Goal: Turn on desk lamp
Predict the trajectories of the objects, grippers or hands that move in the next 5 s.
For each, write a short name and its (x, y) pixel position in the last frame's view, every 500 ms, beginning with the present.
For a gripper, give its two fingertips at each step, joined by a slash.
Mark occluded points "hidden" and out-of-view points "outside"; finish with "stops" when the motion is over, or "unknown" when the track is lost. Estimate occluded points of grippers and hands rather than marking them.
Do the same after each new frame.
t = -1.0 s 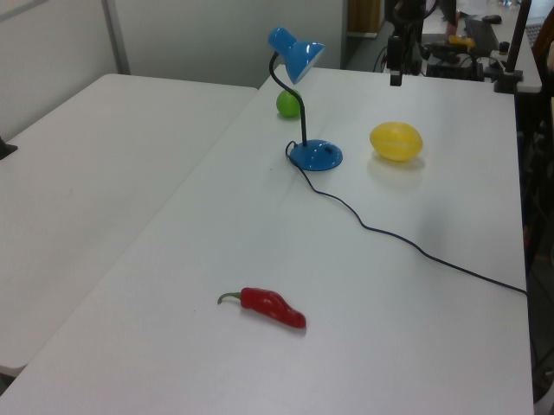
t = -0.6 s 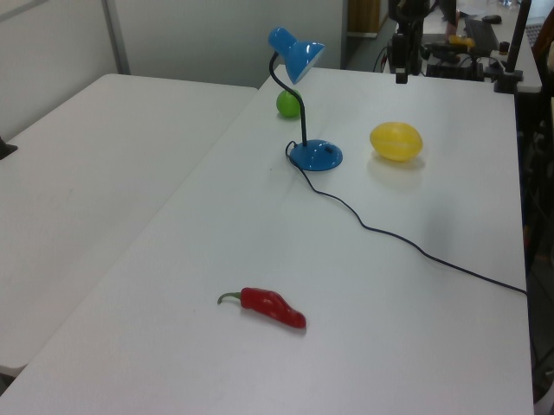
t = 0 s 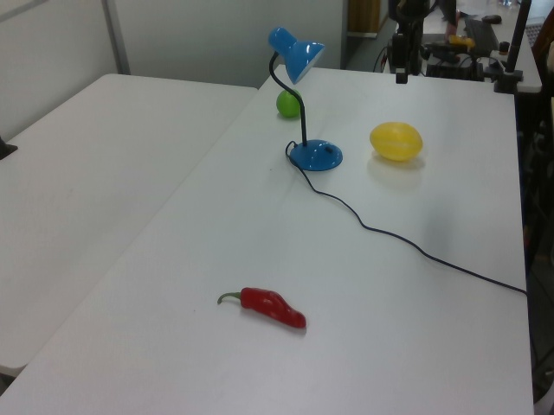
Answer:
gripper: (412, 63)/(402, 82) (411, 69)/(403, 83) (407, 79)/(407, 79) (404, 80)/(404, 80) (378, 115)/(378, 115) (356, 140)/(356, 140) (342, 142)/(342, 142) (334, 143)/(334, 143) (328, 141)/(327, 142) stops

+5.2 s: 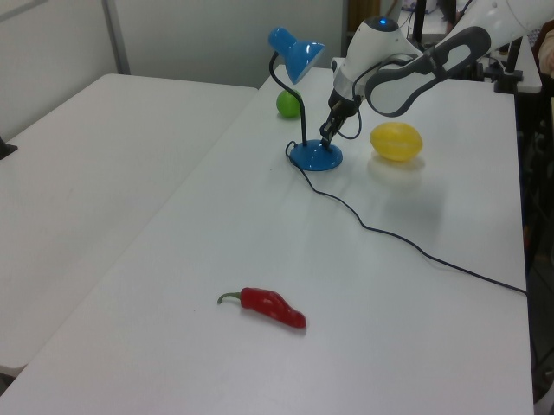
gripper: (325, 144)/(325, 144) (327, 144)/(327, 144) (328, 145)/(328, 145) (328, 146)/(328, 146) (328, 147)/(327, 147) (326, 146)/(325, 147) (326, 146)/(326, 146) (344, 139)/(344, 139) (368, 126)/(367, 126) (396, 101)/(396, 101) (400, 96)/(398, 101)

